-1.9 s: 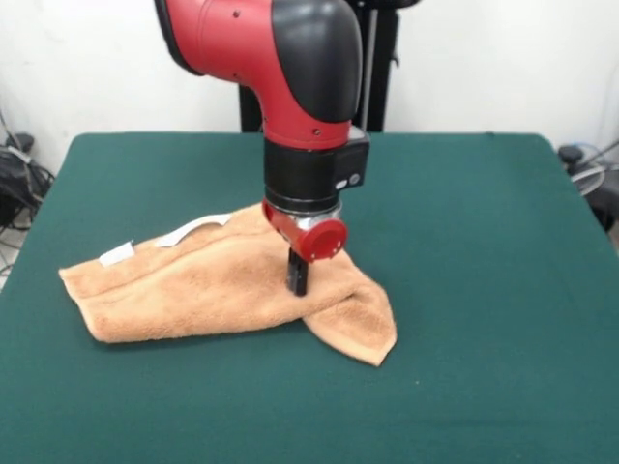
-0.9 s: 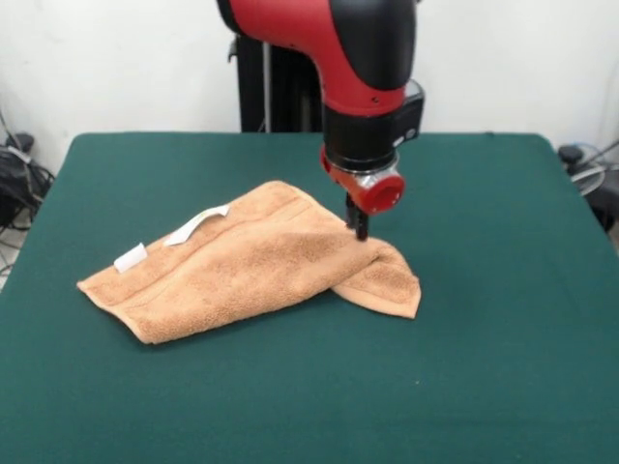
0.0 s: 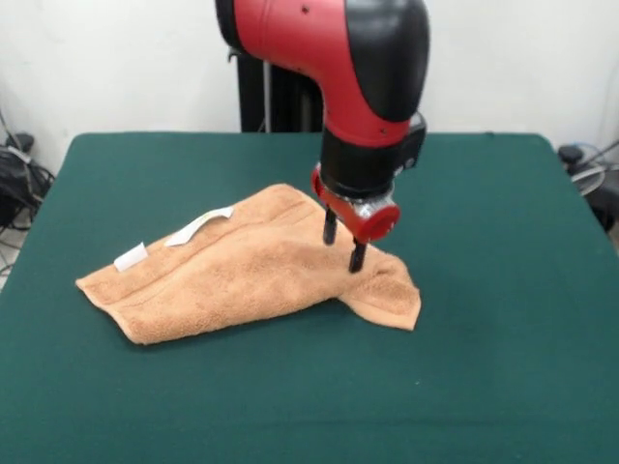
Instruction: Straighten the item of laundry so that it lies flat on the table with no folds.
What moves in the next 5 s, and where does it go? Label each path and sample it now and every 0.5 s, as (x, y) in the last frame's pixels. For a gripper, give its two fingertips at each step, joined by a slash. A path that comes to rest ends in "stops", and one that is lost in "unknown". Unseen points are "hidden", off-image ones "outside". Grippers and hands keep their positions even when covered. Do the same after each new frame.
orange towel: (252, 266) (260, 278) (270, 293) stops
gripper: (349, 265)/(329, 244) (348, 297)/(326, 274) (350, 310)/(327, 286) (350, 304)/(324, 278) (353, 211)/(325, 183) (313, 265)/(281, 233) (258, 378)/(223, 342) (242, 393)/(210, 357) (214, 392)/(185, 356) (215, 333)/(191, 299) (231, 298)/(209, 265)

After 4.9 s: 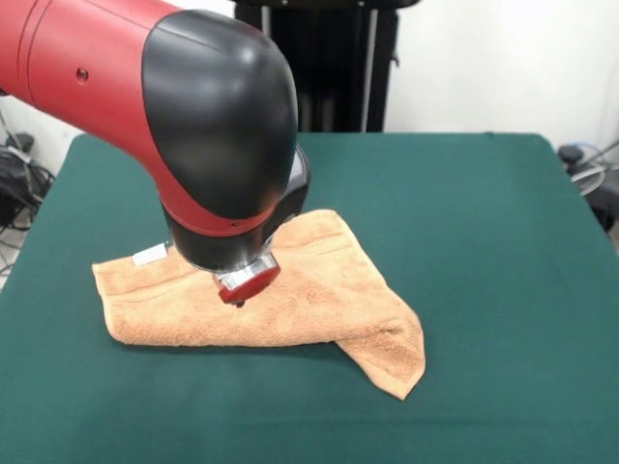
gripper: (230, 297)/(208, 265) (237, 310)/(214, 278) (254, 370)/(226, 336) (269, 368)/(239, 334) (265, 367)/(236, 334) (254, 369)/(227, 336) (250, 353)/(226, 322) (256, 347)/(234, 318) (257, 351)/(234, 321) (249, 340)/(249, 340) (258, 330)/(258, 330)

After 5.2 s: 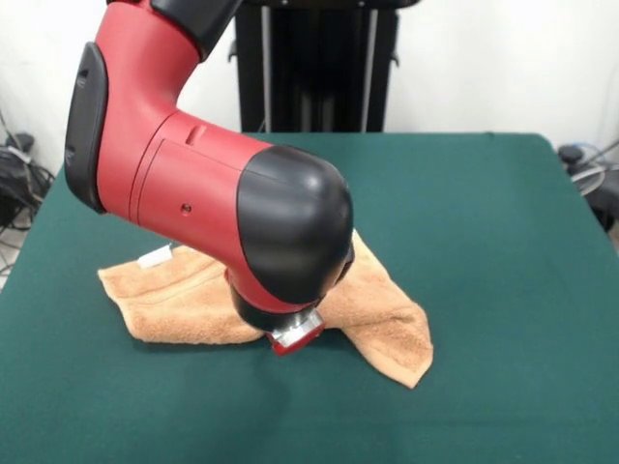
orange towel: (276, 292) (283, 283) (292, 281) (308, 286) (322, 296) (323, 301) (325, 305) (330, 310) (302, 372) (277, 408) (277, 408)
gripper: (262, 328)/(262, 328) (274, 309)/(274, 308) (282, 292)/(282, 292) (295, 280)/(295, 279) (301, 274)/(301, 274) (297, 272)/(297, 272) (293, 279)/(293, 279) (308, 277)/(308, 277) (275, 326)/(275, 325) (271, 343)/(242, 309) (272, 351)/(243, 317)

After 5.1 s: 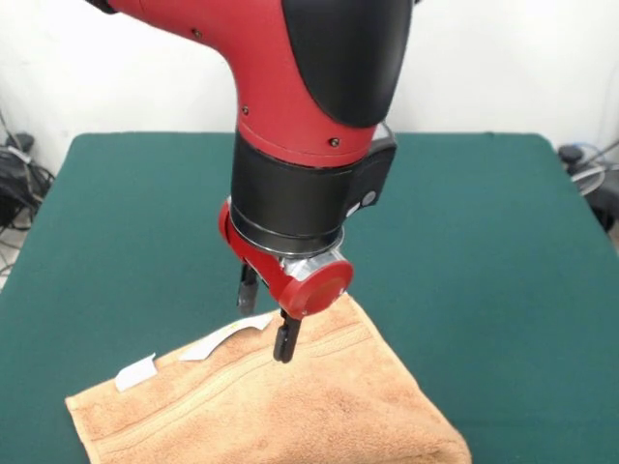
orange towel: (277, 408) (277, 408) (277, 409) (278, 415) (278, 409) (285, 386) (284, 364) (279, 338) (274, 314) (271, 297) (273, 269)
gripper: (274, 353)/(245, 320) (265, 380)/(237, 346) (260, 425)/(234, 393) (261, 446)/(235, 413) (265, 431)/(240, 399) (271, 387)/(250, 356) (267, 365)/(248, 336) (261, 325)/(246, 298) (254, 303)/(242, 278) (250, 287)/(241, 263) (259, 246)/(252, 223)

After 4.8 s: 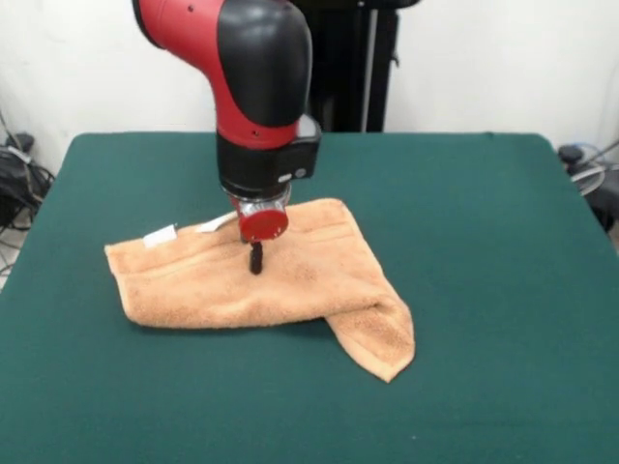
orange towel: (268, 281) (281, 249) (287, 243) stops
gripper: (251, 269)/(243, 246) (268, 232)/(260, 210) (270, 227)/(262, 205) (269, 233)/(257, 211) (282, 226)/(266, 203) (290, 210)/(271, 185) (281, 222)/(259, 195) (263, 270)/(237, 240) (271, 303)/(241, 270) (283, 362)/(249, 327) (293, 390)/(257, 355)

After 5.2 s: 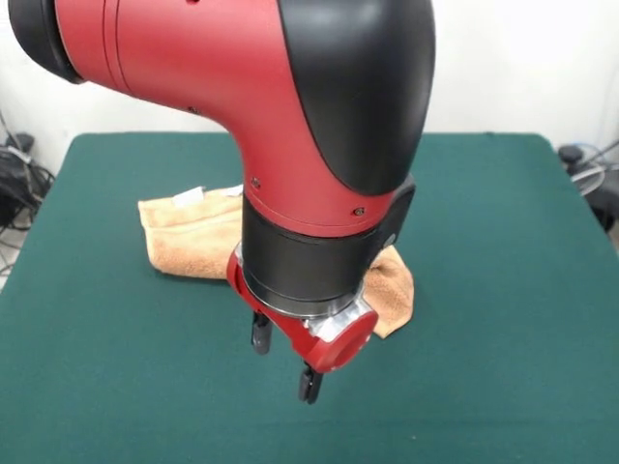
gripper: (298, 393)/(262, 359) (312, 389)/(275, 353) (344, 361)/(305, 326) (403, 337)/(359, 303) (441, 319)/(394, 286) (433, 325)/(389, 293) (418, 349)/(380, 319) (412, 368)/(378, 340) (417, 364)/(384, 337) (442, 332)/(409, 305) (458, 331)/(423, 303)

